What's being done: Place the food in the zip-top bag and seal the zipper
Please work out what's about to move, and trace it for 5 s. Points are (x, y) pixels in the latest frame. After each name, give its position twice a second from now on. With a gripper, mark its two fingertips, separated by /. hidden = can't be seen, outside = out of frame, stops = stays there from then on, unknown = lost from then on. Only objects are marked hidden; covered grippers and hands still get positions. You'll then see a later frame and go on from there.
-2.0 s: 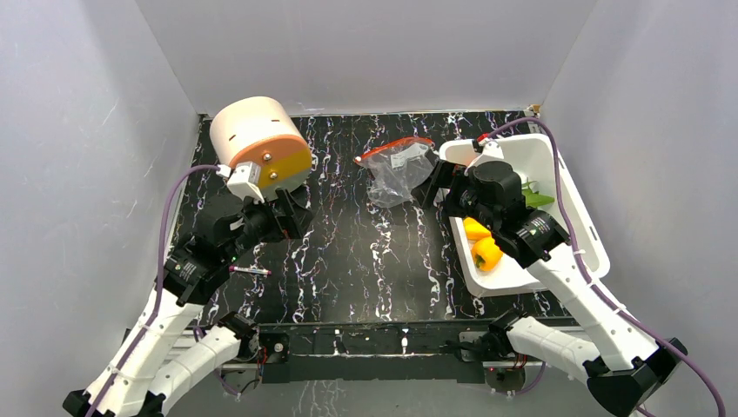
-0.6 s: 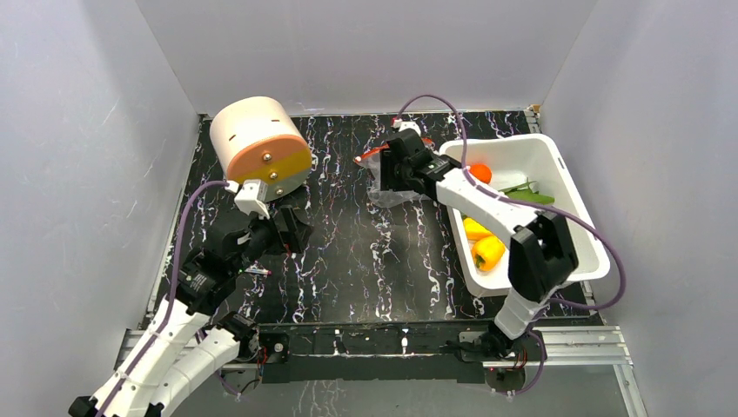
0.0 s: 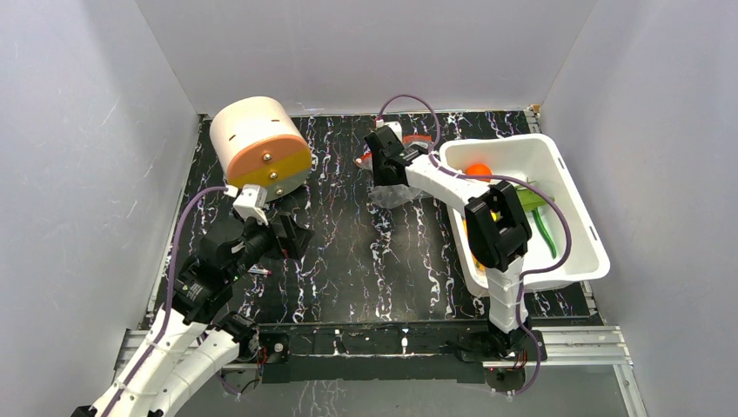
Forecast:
clear zip-top bag with orange zipper: (397, 170) (396, 177) (385, 211) (373, 250) (368, 256) (367, 265) (370, 248) (373, 222) (368, 221) (350, 208) (352, 200)
robot's left gripper: (282, 226)/(312, 231) (286, 226)/(315, 232) (297, 220)/(321, 241) (309, 216)/(326, 249) (315, 232)/(320, 244) (317, 242)/(317, 242) (320, 233)/(320, 233) (315, 226)/(315, 226) (321, 225)/(321, 225) (321, 226)/(321, 226) (324, 220)/(324, 220)
robot's right gripper: (382, 179)/(389, 179) (391, 185)/(391, 185) (387, 204)/(387, 204) (384, 244)/(384, 244) (386, 256)/(386, 256) (387, 234)/(390, 229) (418, 187)/(442, 180) (412, 186)/(433, 181) (402, 187)/(420, 183) (397, 175)/(416, 169) (359, 216)/(376, 204)

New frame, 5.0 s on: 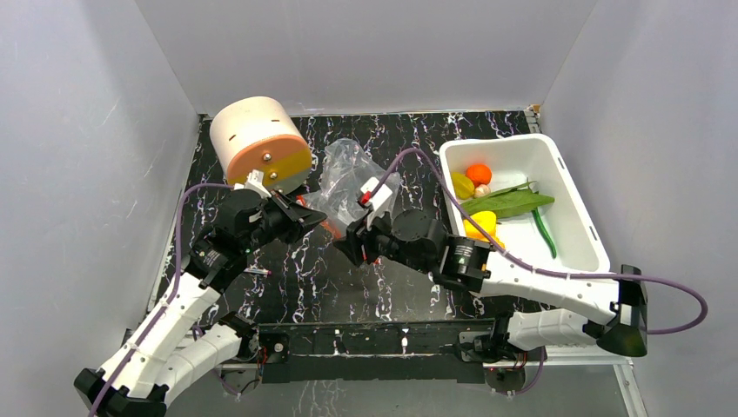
clear zip-top bag with orange zipper: (352, 199) (348, 204) (341, 215) (336, 228) (338, 217) (339, 217) (333, 219) (329, 218) (323, 220) (315, 207) (316, 204)
robot's left gripper: (324, 215)/(324, 215) (324, 215)/(324, 215) (318, 221)/(325, 209) (309, 225)/(325, 212) (317, 226)/(332, 219) (322, 226)/(329, 225) (305, 217)/(305, 217) (307, 219)/(307, 219) (311, 226)/(311, 226) (303, 202)/(303, 202) (316, 223)/(316, 223)
robot's right gripper: (335, 241)/(345, 230) (333, 240)/(339, 234) (340, 232)/(340, 232) (342, 232)/(342, 232) (341, 224)/(341, 224) (335, 223)/(335, 223) (368, 223)/(368, 223) (358, 230)/(370, 229) (338, 235)/(357, 229) (373, 190)/(396, 185) (441, 152)/(466, 155)

